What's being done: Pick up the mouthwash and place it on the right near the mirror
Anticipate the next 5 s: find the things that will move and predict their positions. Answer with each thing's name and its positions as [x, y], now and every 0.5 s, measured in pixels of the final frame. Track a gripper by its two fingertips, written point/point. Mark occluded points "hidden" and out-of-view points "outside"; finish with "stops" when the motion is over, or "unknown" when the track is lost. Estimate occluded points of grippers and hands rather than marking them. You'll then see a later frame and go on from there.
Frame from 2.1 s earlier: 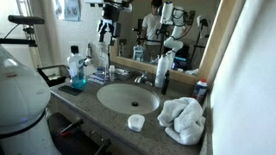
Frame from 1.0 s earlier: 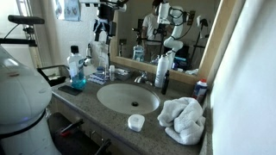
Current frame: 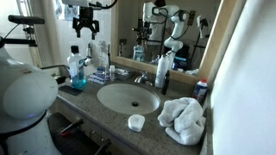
gripper: [93, 40]/[80, 38] [91, 41]/[76, 39] [83, 41]/[67, 37] [78, 45]/[63, 41] [79, 49]/[63, 46] [82, 52]/[67, 49] [83, 53]/[68, 50] [83, 55]/[69, 51] [81, 55]/[72, 53] [80, 55]/[73, 53] [82, 52]/[74, 50]

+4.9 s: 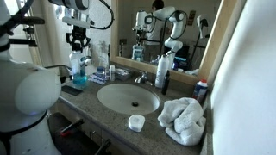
blue mouthwash bottle: [78, 65] [80, 61] [87, 55] [100, 54] [114, 55] [129, 55] [142, 60] [150, 63] [152, 62] [152, 63] [155, 65]
gripper: [81, 52]/[74, 51] [84, 48]/[76, 46] [90, 41]/[83, 39] [104, 40]/[97, 37] [119, 40]/[113, 37] [134, 39]/[127, 37] [147, 44]/[140, 42] [157, 46]/[150, 44] [157, 45]/[150, 43] [157, 46]/[150, 44] [160, 48]/[153, 45]

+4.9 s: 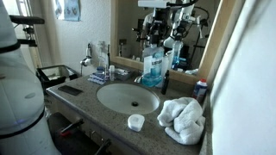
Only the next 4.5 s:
blue mouthwash bottle: [153, 64] [160, 67] [167, 69] [173, 72] [178, 74] [179, 76] [180, 78] stops
gripper: [158, 47]/[151, 45] [166, 50]/[158, 48] [175, 54]/[168, 51] [182, 57]/[175, 54] [184, 60]/[177, 57] [185, 62]/[178, 60] [186, 65]/[180, 63] [187, 67]/[180, 64] [190, 65]/[178, 60] [191, 62]/[178, 58]

